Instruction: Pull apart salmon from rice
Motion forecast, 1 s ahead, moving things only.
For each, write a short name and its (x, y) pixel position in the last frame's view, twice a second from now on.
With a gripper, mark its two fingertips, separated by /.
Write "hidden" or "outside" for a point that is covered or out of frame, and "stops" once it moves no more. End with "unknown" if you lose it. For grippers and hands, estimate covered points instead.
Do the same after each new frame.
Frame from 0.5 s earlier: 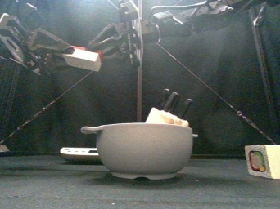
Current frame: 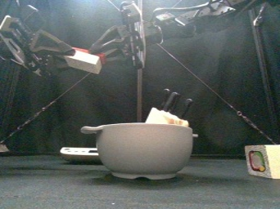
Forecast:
white rice block: (84, 62) (81, 73) (81, 84)
red salmon slice: (89, 56) (112, 56) (143, 51)
left gripper: (74, 52)/(71, 66) (73, 64)/(68, 75) (73, 75)/(69, 85)
right gripper: (90, 52)/(101, 58) (114, 51)/(126, 57) (147, 45)/(157, 52)

